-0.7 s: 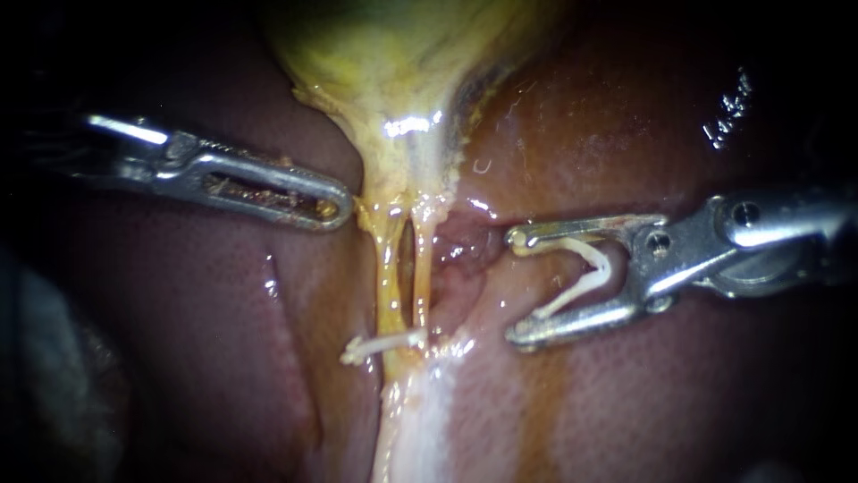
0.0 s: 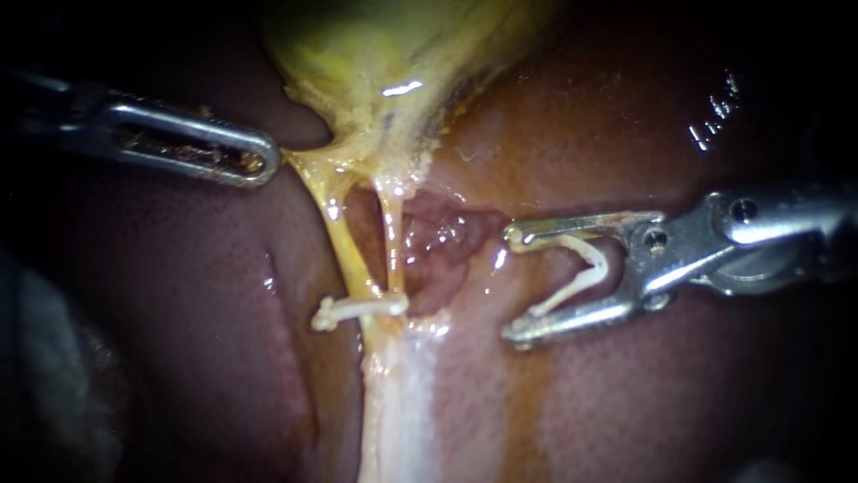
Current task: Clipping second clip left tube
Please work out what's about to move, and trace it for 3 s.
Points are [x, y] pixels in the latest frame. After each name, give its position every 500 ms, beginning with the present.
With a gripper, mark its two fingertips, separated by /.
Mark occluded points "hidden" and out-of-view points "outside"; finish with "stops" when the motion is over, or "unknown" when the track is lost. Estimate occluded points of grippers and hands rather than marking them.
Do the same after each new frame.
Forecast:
white surgical clip: [562, 276] [497, 283] [432, 290] [380, 307] [359, 319] [353, 320] [349, 319]
closed white surgical clip: [361, 310] [361, 311] [362, 312] [360, 317] [356, 324] [351, 335] [349, 345]
right gripper: [507, 236]/[505, 334] [449, 247]/[440, 337] [391, 257]/[375, 340] [334, 278]/[318, 356] [306, 290]/[291, 371] [296, 303]/[287, 354] [290, 315]/[287, 334]

